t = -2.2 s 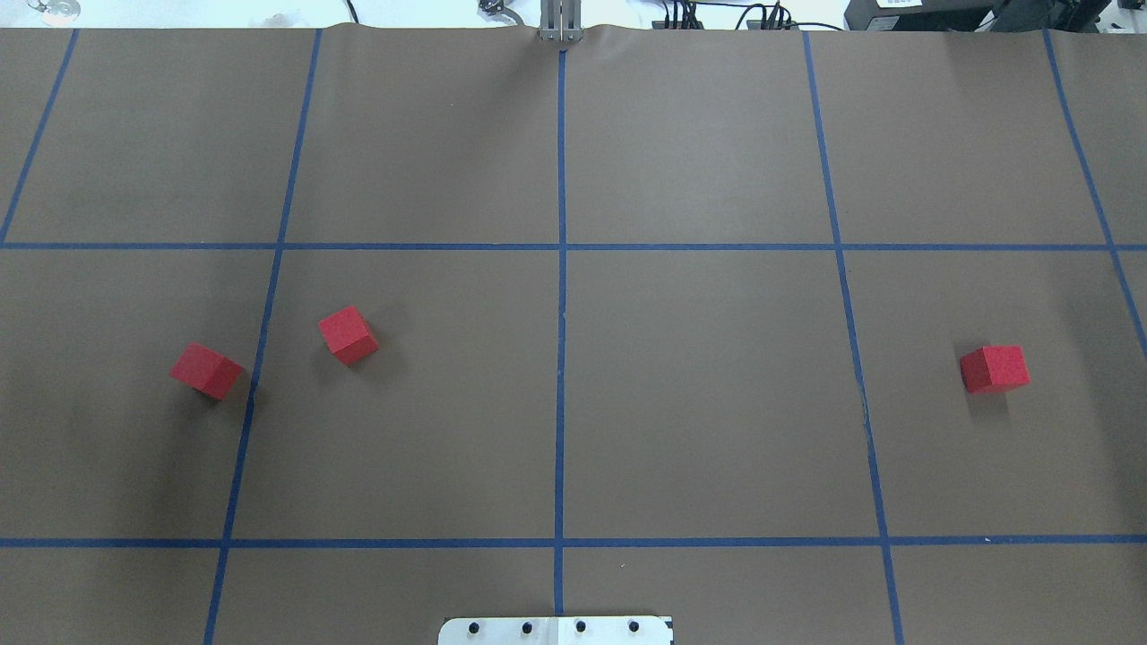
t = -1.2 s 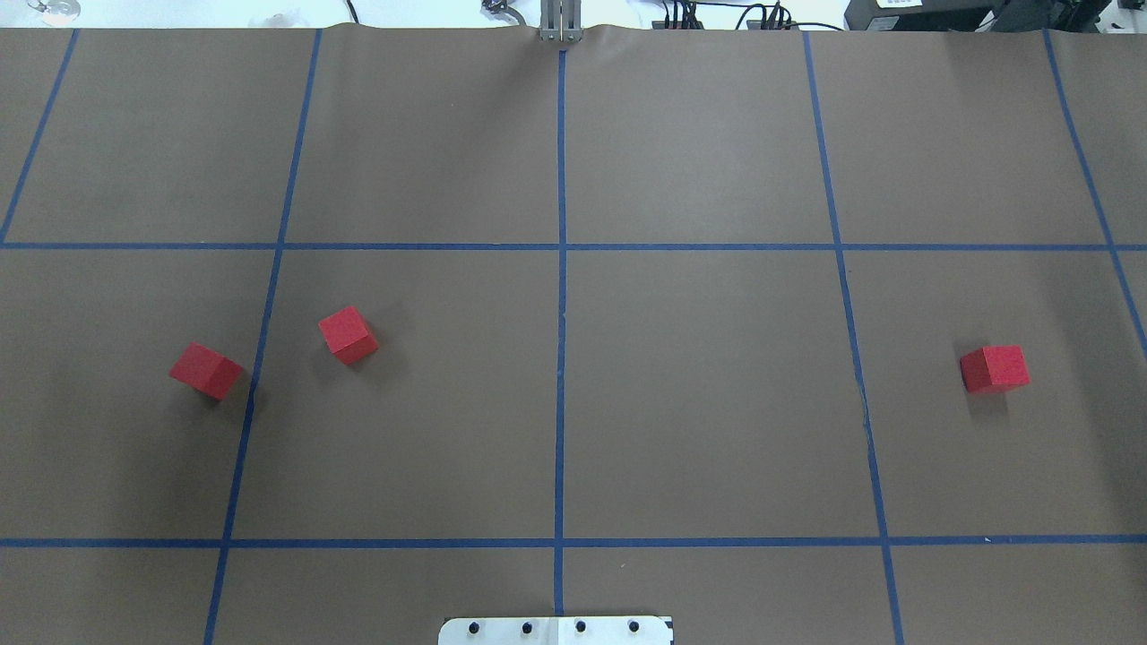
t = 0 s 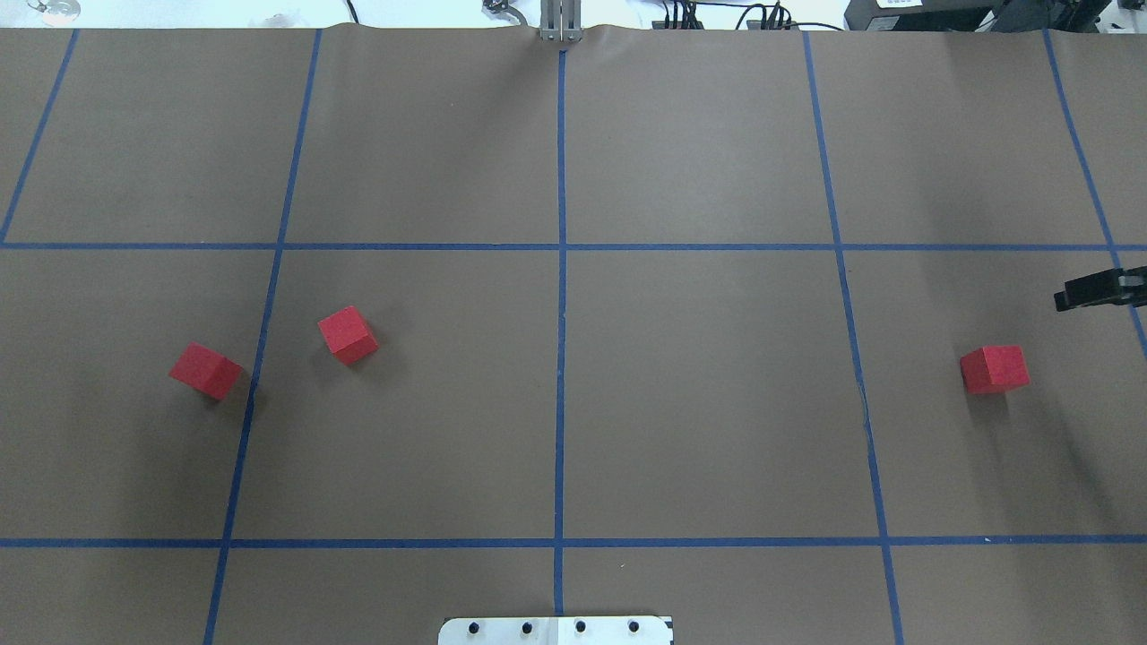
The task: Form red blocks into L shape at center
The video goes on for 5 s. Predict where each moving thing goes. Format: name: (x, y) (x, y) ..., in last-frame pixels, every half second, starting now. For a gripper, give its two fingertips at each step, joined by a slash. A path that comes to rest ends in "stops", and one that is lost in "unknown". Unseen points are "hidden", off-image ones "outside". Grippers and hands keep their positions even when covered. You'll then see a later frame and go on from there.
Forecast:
red block: (993, 369) (993, 369) (993, 369) (989, 366) (911, 312) (797, 297) (681, 321) (602, 337) (581, 343) (559, 349) (559, 353)
robot's right gripper: (1079, 296)/outside (999, 348)/(1068, 344) (993, 365)/(1060, 360) (990, 372)/(1033, 367) (915, 319)/(951, 314) (768, 281)/(804, 276) (644, 314)/(684, 311) (566, 336)/(606, 335) (544, 340)/(584, 340) stops

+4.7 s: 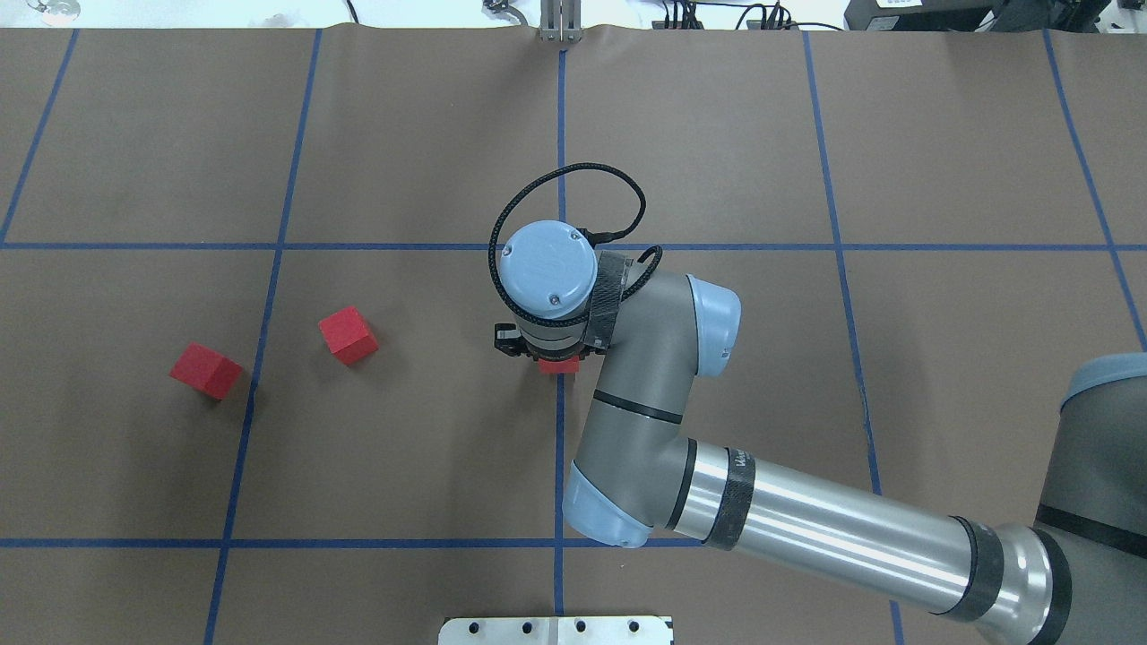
robot's left gripper: outside outside outside outside outside outside outside (111, 173)/(172, 184) (274, 281)/(338, 273) (305, 345)/(370, 327) (317, 360)/(378, 342)
robot's right gripper: (541, 345)/(581, 344) (542, 349)/(581, 348) (543, 353)/(582, 352) (541, 356)/(583, 355) (527, 351)/(595, 350) (614, 249)/(684, 253) (843, 139)/(914, 135) (1137, 142)/outside outside outside outside

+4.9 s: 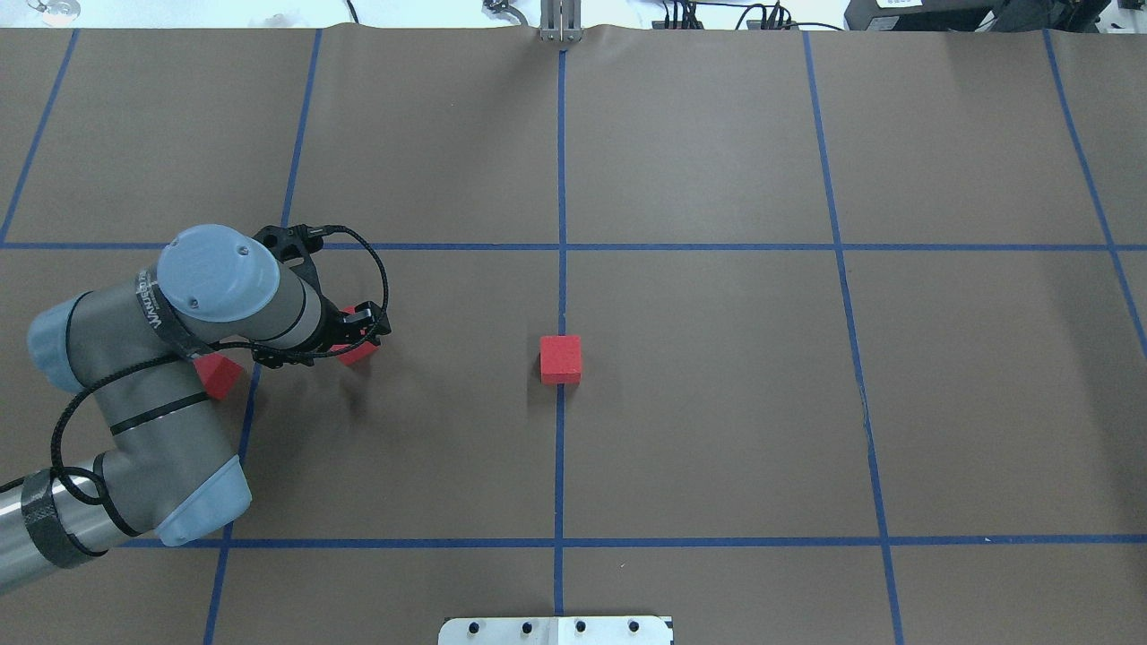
red block: (349, 335) (342, 336) (356, 311) (467, 270) (540, 272) (559, 286) (559, 296) (559, 306) stops
robot's left gripper: (317, 359)/(378, 341) (323, 358)/(370, 346) (338, 332)/(377, 327) (447, 274)/(486, 276) (537, 277)/(574, 281) (547, 298)/(585, 302) (547, 307)/(584, 308) (550, 320)/(587, 319) (546, 327)/(584, 326) stops

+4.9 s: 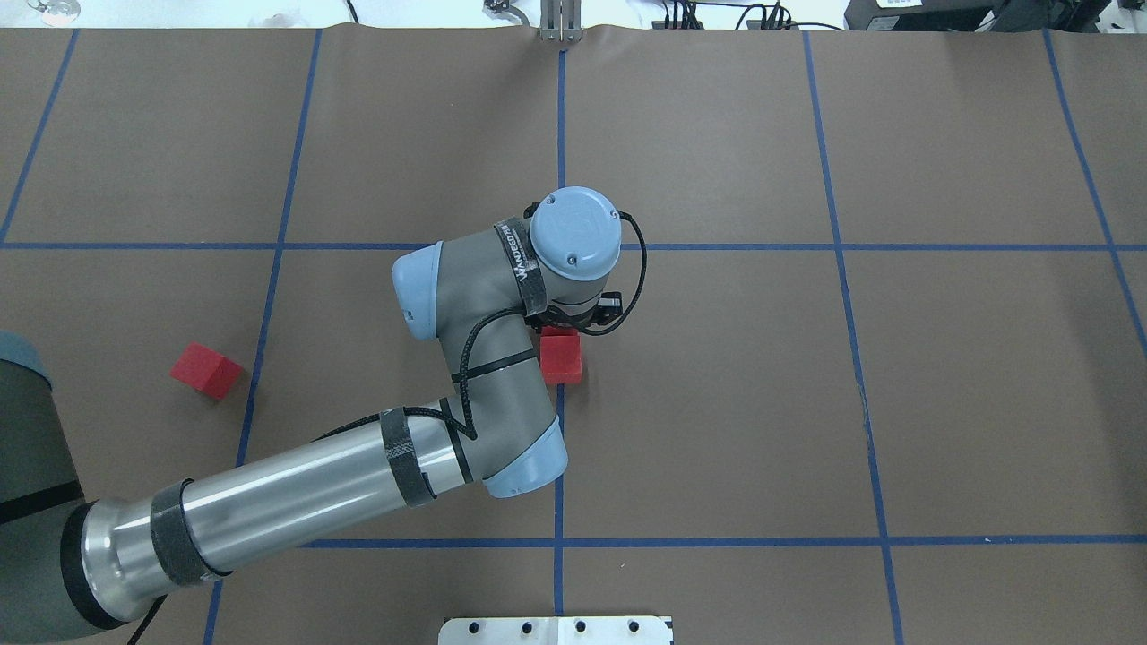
robot's left gripper: (545, 328)/(582, 327) (547, 332)/(584, 331) (547, 333)/(584, 332) (545, 333)/(583, 334) (529, 334)/(593, 335) (522, 317)/(591, 319) (349, 284)/(415, 303) (186, 310)/(245, 337) (162, 329)/(224, 349) (168, 334)/(230, 352) (175, 340)/(232, 365)

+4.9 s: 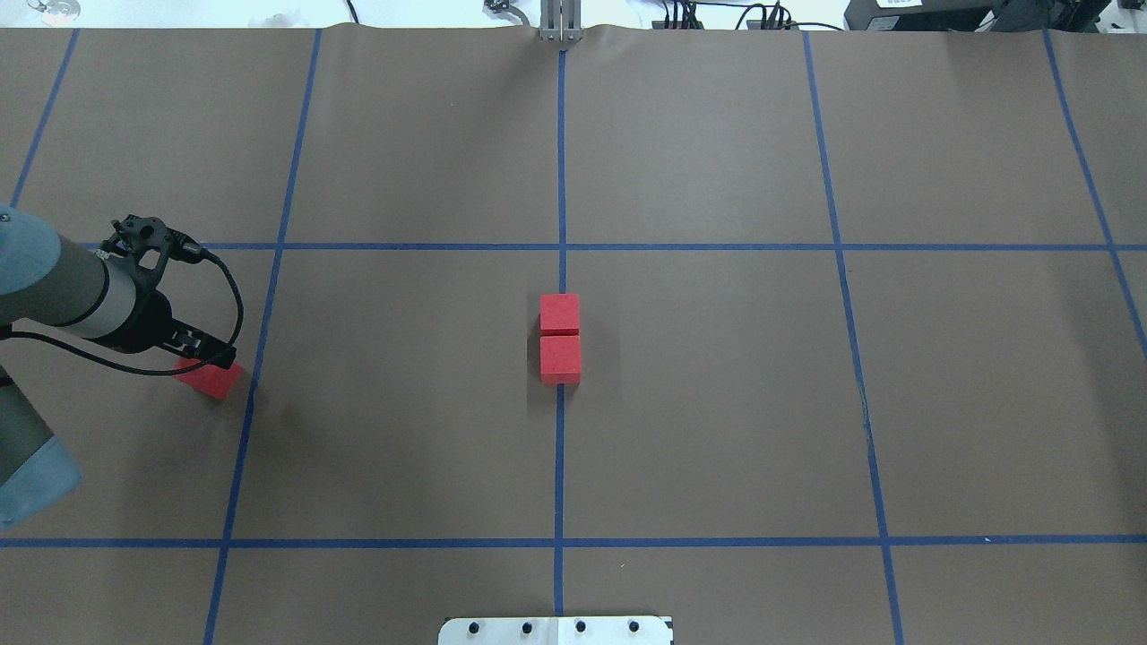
red block: (208, 371) (208, 371) (208, 371) (208, 371) (211, 371) (252, 345) (335, 274) (366, 246) (380, 239) (412, 258) (457, 282)
robot's left gripper: (174, 340)/(233, 363) (170, 346)/(226, 374) (170, 351)/(226, 378) (176, 360)/(232, 385) (189, 366)/(229, 384) (227, 347)/(258, 363) (322, 265)/(352, 285) (356, 232)/(386, 255) (367, 222)/(386, 256) (407, 249)/(415, 286) (453, 262)/(456, 300)

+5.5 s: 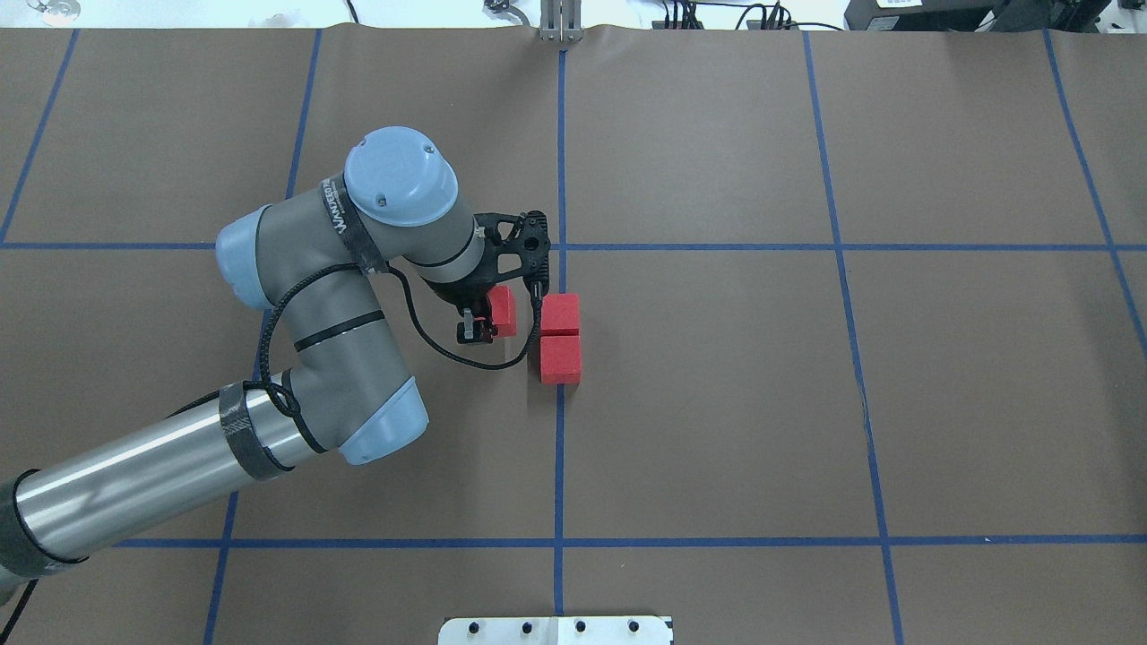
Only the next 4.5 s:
red block: (493, 312) (504, 322) (511, 323) stops
robot's left gripper: (494, 295)/(494, 333) (507, 309)/(505, 345) (516, 307)/(515, 343) (518, 305)/(518, 341) (517, 306)/(517, 341) (517, 306)/(517, 342) (519, 306)/(519, 341) (520, 306)/(520, 341) (524, 307)/(524, 347) (528, 288)/(528, 349)

